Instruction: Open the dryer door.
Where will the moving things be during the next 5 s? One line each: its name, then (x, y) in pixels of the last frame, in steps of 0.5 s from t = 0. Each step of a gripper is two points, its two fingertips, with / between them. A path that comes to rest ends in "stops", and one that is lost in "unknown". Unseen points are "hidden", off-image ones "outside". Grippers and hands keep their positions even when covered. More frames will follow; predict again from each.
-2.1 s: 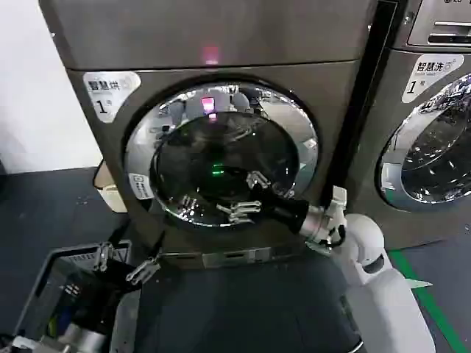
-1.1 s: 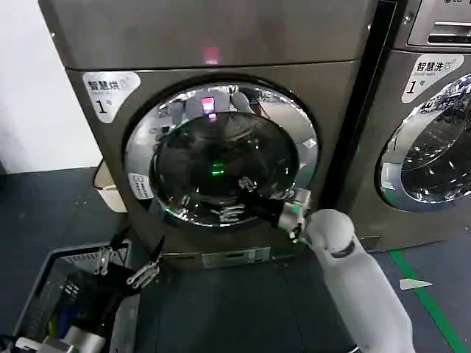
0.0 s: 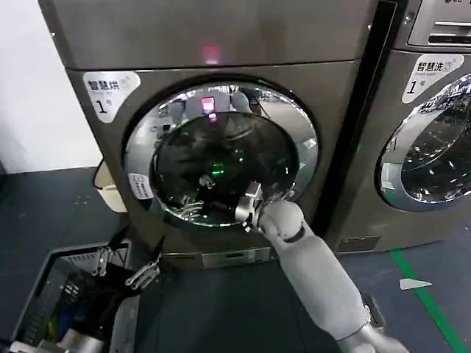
round chrome and glass dryer door: (221, 156) (221, 156) (220, 157) (220, 157) (218, 164) (217, 175) (220, 189) (229, 201) (238, 210) (245, 217) (259, 222)
left gripper: (130, 224)/(165, 235) (129, 224)/(165, 233) (125, 222)/(162, 231) (121, 220)/(158, 229) (87, 212)/(122, 220) (61, 199)/(96, 204) (64, 185)/(96, 191) (97, 180)/(122, 190) (123, 179)/(148, 192) (167, 189)/(188, 208) (206, 204)/(224, 233)
right gripper: (178, 181)/(159, 200) (165, 182)/(147, 202) (157, 185)/(137, 211) (150, 188)/(127, 219) (150, 202)/(126, 242) (152, 222)/(134, 269) (163, 245)/(151, 298) (183, 265)/(177, 324) (205, 282)/(213, 335) (249, 263)/(255, 309) (319, 224)/(311, 257)

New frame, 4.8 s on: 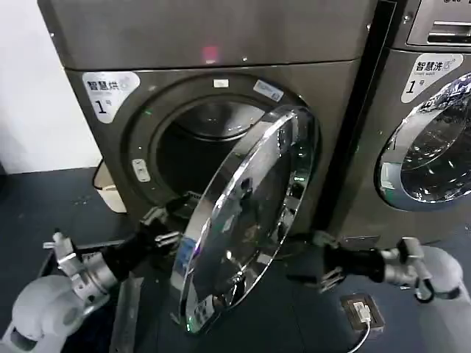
round chrome and glass dryer door: (245, 218) (280, 228) (321, 237) (363, 239) (392, 233) (399, 220) (407, 207) (407, 197) (406, 188) stops
left gripper: (191, 196)/(208, 223) (228, 217)/(249, 248) (268, 236)/(290, 270) (306, 245)/(327, 279) (334, 241)/(356, 275) (351, 228)/(374, 259) (368, 215)/(392, 243) (363, 204)/(386, 231) (358, 193)/(381, 219) (327, 191)/(349, 216) (280, 195)/(299, 220)
right gripper: (286, 238)/(286, 277) (369, 202)/(349, 227) (419, 181)/(386, 197) outside outside outside outside outside outside outside outside

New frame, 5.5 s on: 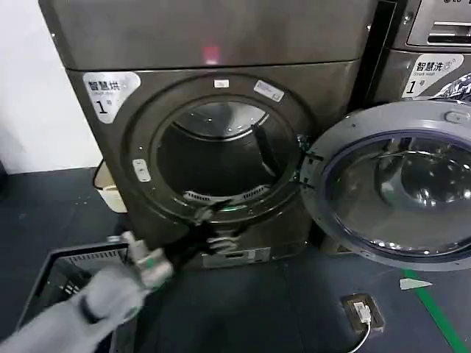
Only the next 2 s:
left gripper: (233, 199)/(250, 224) (190, 225)/(204, 253) (148, 251)/(159, 282) (114, 278)/(117, 307) (92, 293)/(88, 322)

